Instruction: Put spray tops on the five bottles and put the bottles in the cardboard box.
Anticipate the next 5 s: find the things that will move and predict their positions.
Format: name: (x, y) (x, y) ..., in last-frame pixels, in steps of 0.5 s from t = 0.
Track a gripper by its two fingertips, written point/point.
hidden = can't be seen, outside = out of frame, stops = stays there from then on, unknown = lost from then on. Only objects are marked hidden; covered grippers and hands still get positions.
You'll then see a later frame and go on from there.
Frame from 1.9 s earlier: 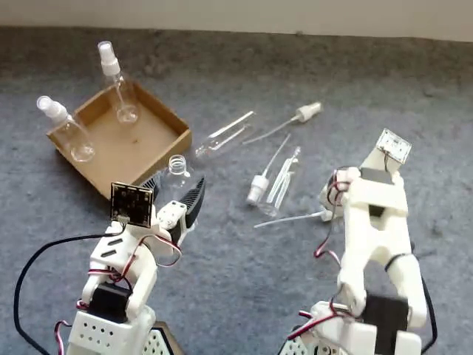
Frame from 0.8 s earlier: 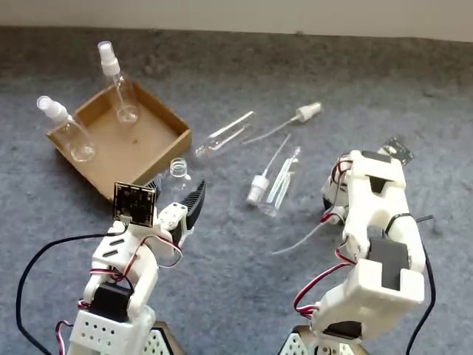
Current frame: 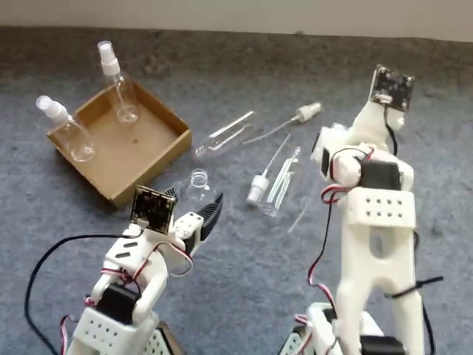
clear plastic bottle: (192, 200) (208, 205) (235, 227) (251, 244) (251, 245) (249, 242) (241, 233) (241, 233) (237, 228) (225, 216) (210, 203)
white spray top with tube: (319, 176) (293, 153) (299, 156) (302, 171) (289, 181) (276, 193) (267, 206) (261, 212) (253, 206) (237, 194) (216, 179)
left gripper: (181, 184)/(222, 192) (196, 187)/(239, 199) (226, 207)/(267, 228) (246, 223)/(285, 251) (248, 224)/(285, 254) (247, 222)/(283, 252) (240, 210)/(277, 240) (240, 210)/(277, 240) (232, 204)/(270, 232) (216, 192)/(257, 214) (197, 178)/(241, 192)
right gripper: (322, 144)/(340, 146) (282, 125)/(305, 124) (290, 126)/(320, 127) (297, 139)/(329, 142) (280, 158)/(310, 157) (265, 175)/(294, 172) (258, 190)/(286, 185) (252, 205)/(281, 196) (269, 210)/(299, 201) (308, 200)/(334, 197) (320, 200)/(338, 199)

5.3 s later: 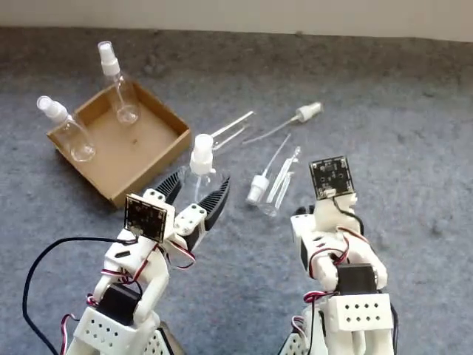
clear plastic bottle: (197, 192) (194, 186) (190, 178) (207, 151) (223, 122) (236, 119) (237, 128) (223, 145) (235, 148) (246, 151) (239, 147)
white spray top with tube: (200, 167) (201, 162) (200, 151) (216, 123) (231, 91) (244, 87) (243, 96) (224, 115) (233, 128) (240, 139) (231, 139)
left gripper: (183, 168)/(230, 175) (181, 160)/(230, 169) (177, 151)/(229, 162) (198, 123)/(242, 138) (216, 89)/(257, 107) (228, 88)/(269, 106) (228, 99)/(270, 114) (211, 115)/(255, 127) (220, 121)/(267, 135) (227, 126)/(277, 141) (217, 126)/(266, 139)
right gripper: (302, 208)/(312, 206) (278, 196)/(286, 195) (258, 198)/(265, 196) (249, 197)/(256, 195) (235, 174)/(241, 171) (230, 169)/(236, 166) (231, 169)/(237, 166) (236, 166)/(242, 164) (237, 168)/(243, 165) (239, 169)/(244, 166) (241, 169)/(247, 166)

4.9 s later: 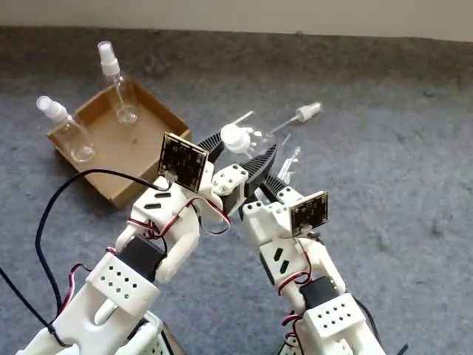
clear plastic bottle: (250, 151) (198, 132) (165, 120) (155, 118) (156, 119) (157, 120) (159, 121) (160, 121) stops
white spray top with tube: (241, 143) (189, 124) (157, 105) (149, 99) (149, 99) (151, 98) (152, 98) (153, 98) stops
left gripper: (228, 129)/(277, 143) (174, 113)/(224, 119) (141, 106)/(187, 107) (133, 104)/(173, 104) (134, 104)/(172, 102) (136, 104)/(174, 102) (138, 104)/(175, 102) (139, 104)/(176, 102) (139, 104)/(177, 103) (139, 104)/(179, 103) (139, 104)/(180, 104)

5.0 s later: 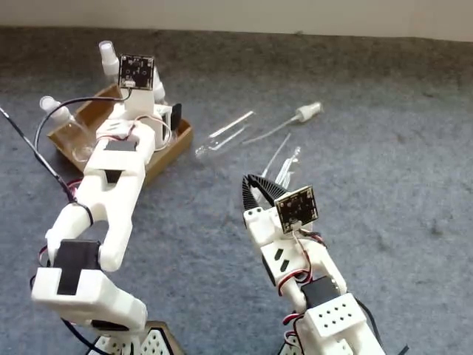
clear plastic bottle: (281, 183) (281, 183) (281, 183) (281, 183) (281, 183) (281, 183) (281, 183) (281, 183) (279, 182) (275, 177) (259, 166)
left gripper: (139, 104)/(180, 104) (135, 101)/(182, 104) (129, 92)/(186, 97) (153, 104)/(211, 113) (178, 115)/(236, 129) (202, 127)/(261, 146) (232, 143)/(282, 164) (262, 159)/(304, 183) (269, 166)/(303, 187) (268, 167)/(295, 185) (253, 153)/(284, 172)
right gripper: (244, 176)/(250, 175) (244, 177)/(250, 175) (244, 179)/(250, 177) (275, 172)/(281, 171) (306, 166)/(312, 165) (338, 159)/(344, 159) (352, 165)/(358, 166) (367, 172)/(372, 172) stops

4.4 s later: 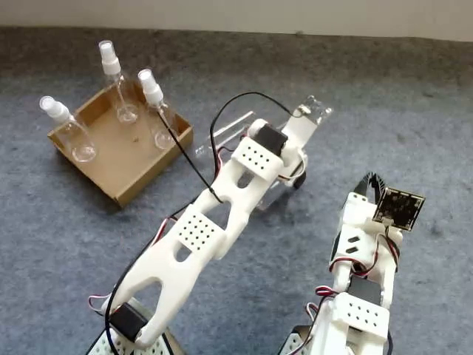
clear plastic bottle: (278, 180) (262, 168) (247, 157) (231, 145) (206, 191) (193, 216) (197, 223) (196, 223) (196, 223) (195, 221) (194, 220)
left gripper: (271, 170)/(297, 188) (256, 156)/(286, 175) (241, 142)/(275, 162) (226, 127)/(265, 149) (201, 178)/(235, 200) (186, 203)/(221, 224) (186, 210)/(234, 239) (184, 203)/(235, 235) (187, 207)/(235, 240) (186, 213)/(213, 234) (186, 212)/(211, 234)

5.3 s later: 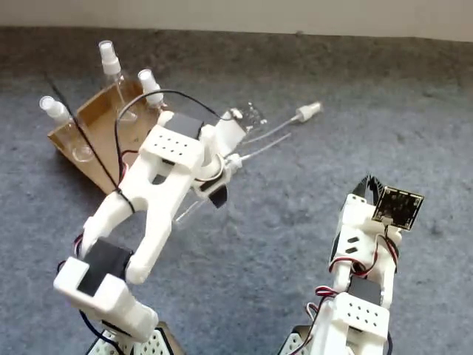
clear plastic bottle: (202, 195) (192, 192) (183, 204) (181, 198) (177, 192) (166, 188) stops
left gripper: (191, 187)/(220, 207) (182, 179)/(215, 201) (177, 189)/(212, 209) (173, 184)/(213, 200) (167, 179)/(210, 192) (150, 177)/(194, 185) stops
right gripper: (367, 176)/(372, 176) (366, 178)/(371, 178) (360, 179)/(365, 179) (355, 172)/(360, 172) (348, 162)/(354, 162) (338, 142)/(344, 143) (326, 129)/(335, 135) (315, 116)/(326, 127) (303, 103)/(316, 118) (303, 106)/(315, 119) (303, 108)/(314, 120)

